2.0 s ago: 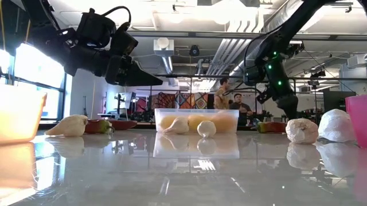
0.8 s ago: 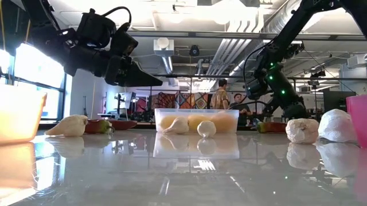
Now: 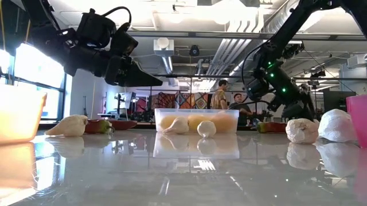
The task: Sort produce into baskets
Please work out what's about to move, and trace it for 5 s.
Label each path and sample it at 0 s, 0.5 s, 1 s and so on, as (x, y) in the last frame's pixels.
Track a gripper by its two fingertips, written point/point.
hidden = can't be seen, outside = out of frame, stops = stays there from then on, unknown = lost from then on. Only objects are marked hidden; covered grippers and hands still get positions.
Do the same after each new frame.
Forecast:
small white garlic bulb: (312, 125) hidden hidden (302, 108) (309, 78) hidden hidden hidden hidden hidden hidden
robot's left gripper: (162, 84)/(162, 84) (162, 84)/(162, 84) (162, 84)/(162, 84) (162, 84)/(162, 84) (163, 83)/(163, 83) (167, 76)/(167, 76) (167, 76)/(167, 76) (167, 76)/(167, 76) (167, 76)/(167, 76) (168, 72)/(168, 72) (166, 77)/(166, 77)
robot's right gripper: (315, 123)/(316, 115) (315, 130)/(319, 122) (310, 132)/(314, 125) (308, 120)/(312, 116) (311, 83)/(317, 82) (357, 47)/(365, 54) outside outside outside outside (329, 61)/(328, 64)

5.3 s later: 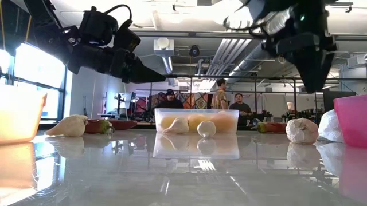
large white garlic bulb: (335, 126) (335, 127) (335, 123) (334, 105) hidden hidden hidden hidden hidden hidden hidden
robot's left gripper: (166, 79)/(166, 79) (165, 80)/(165, 80) (166, 79)/(166, 79) (166, 79)/(166, 79) (166, 79)/(166, 79) (165, 82)/(165, 82) (165, 82)/(165, 82) (165, 82)/(165, 82) (165, 82)/(165, 82) (165, 82)/(165, 82) (172, 84)/(172, 84)
robot's right gripper: (313, 92)/(319, 90) (322, 109)/(334, 109) (333, 122)/(343, 121) (336, 117)/(341, 116) (333, 57)/(336, 59) outside outside outside (282, 73)/(282, 73) (199, 74)/(199, 74) (199, 79)/(199, 79)

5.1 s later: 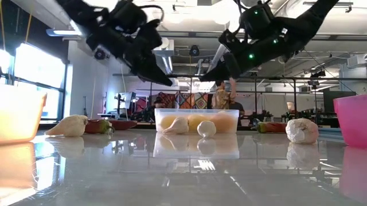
cream garlic bulb with stem: (178, 126) (178, 126) (178, 126) (178, 126) (180, 126) (183, 127) (186, 127) (187, 127) (189, 127) (197, 115) (208, 86)
robot's left gripper: (171, 85)/(171, 85) (140, 98)/(140, 97) (174, 110)/(177, 112) (176, 120)/(178, 124) (178, 121)/(179, 124) (184, 115)/(185, 115) (188, 113)/(188, 113) (178, 120)/(177, 122) (178, 132)/(177, 136) (184, 131)/(184, 131) (194, 105)/(194, 105)
robot's right gripper: (200, 80)/(200, 80) (203, 85)/(203, 85) (214, 78)/(214, 78) (214, 77)/(214, 77) (213, 77)/(213, 77) (214, 79)/(214, 79) (214, 76)/(214, 76) (213, 75)/(213, 75) (213, 75)/(213, 75) (214, 76)/(214, 76) (213, 70)/(213, 71)

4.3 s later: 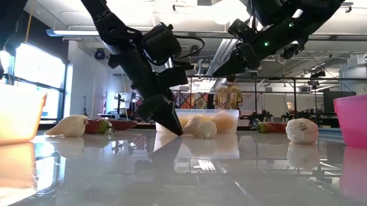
cream garlic bulb with stem: (192, 127) (203, 98) (210, 73) (207, 60) (210, 47) (209, 45) hidden hidden hidden hidden hidden
robot's left gripper: (180, 133)/(180, 134) (190, 114)/(190, 114) (195, 79)/(195, 79) (190, 73)/(190, 73) (195, 61)/(195, 61) (195, 57)/(195, 57) (206, 68)/(201, 61) (210, 67)/(202, 58) (210, 67)/(202, 58) (211, 67)/(203, 59) (203, 45)/(198, 42)
robot's right gripper: (213, 76)/(213, 76) (214, 75)/(214, 75) (211, 58)/(211, 58) (212, 34)/(208, 34) (208, 50)/(204, 38) (209, 51)/(206, 44) (235, 47)/(231, 46) outside outside outside (293, 73)/(290, 73)

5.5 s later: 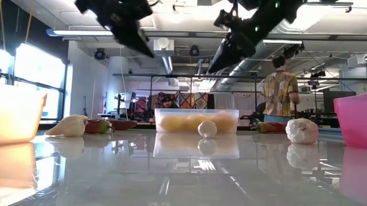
cream garlic bulb with stem: (80, 123) (80, 123) (80, 123) (80, 123) (80, 123) (80, 123) (79, 123) (80, 118) (113, 89) (163, 55) (175, 40)
robot's left gripper: (155, 56)/(155, 56) (93, 83)/(93, 83) (86, 100)/(85, 100) (87, 112)/(79, 115) (85, 115)/(79, 117) (89, 117)/(83, 119) (78, 121)/(72, 123) (74, 117)/(72, 118) (95, 94)/(93, 93) (164, 61)/(161, 58) (177, 46)/(175, 44)
robot's right gripper: (210, 72)/(210, 72) (215, 87)/(215, 87) (216, 88)/(216, 88) (218, 90)/(218, 90) (218, 90)/(218, 90) (218, 90)/(218, 90) (218, 90)/(218, 90) (218, 90)/(218, 90) (219, 89)/(219, 89) (219, 70)/(219, 70) (223, 62)/(223, 62)

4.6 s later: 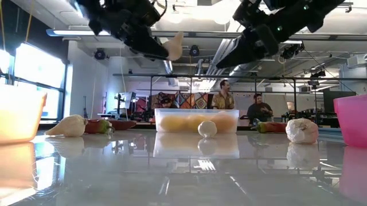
cream garlic bulb with stem: (173, 48) (176, 38) (178, 34) (178, 33) (179, 30) (188, 33) (196, 35) (220, 34) (259, 36) (290, 37) hidden
robot's left gripper: (170, 58)/(167, 56) (178, 44)/(176, 42) (179, 43)/(178, 42) (180, 43)/(179, 42) (180, 42)/(179, 41) (187, 41)/(186, 40) (196, 49)/(196, 48) (197, 44)/(197, 43) (197, 48)/(195, 45) stops
robot's right gripper: (217, 68)/(217, 68) (222, 58)/(222, 58) (218, 39)/(218, 39) (217, 35)/(217, 37) (212, 19)/(210, 29) (197, 5)/(197, 18) (190, 12)/(190, 22) (190, 18)/(190, 18) (206, 10)/(206, 11) (294, 32)/(293, 32) outside

